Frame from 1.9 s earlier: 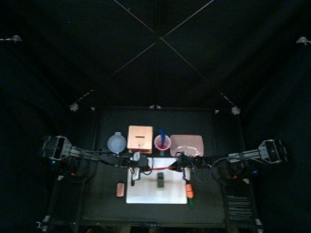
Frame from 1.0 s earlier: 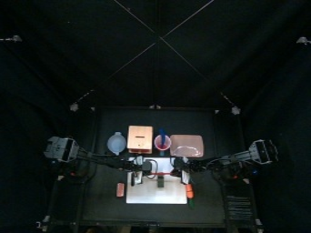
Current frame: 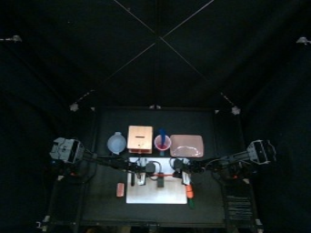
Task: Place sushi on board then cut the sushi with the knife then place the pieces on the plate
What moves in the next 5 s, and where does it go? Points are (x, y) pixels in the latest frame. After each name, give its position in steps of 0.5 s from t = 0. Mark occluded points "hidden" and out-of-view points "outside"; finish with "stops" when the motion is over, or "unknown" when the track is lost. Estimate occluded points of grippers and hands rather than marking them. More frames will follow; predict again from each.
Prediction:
dark green sushi piece: (160, 175) (160, 175) (161, 170) stops

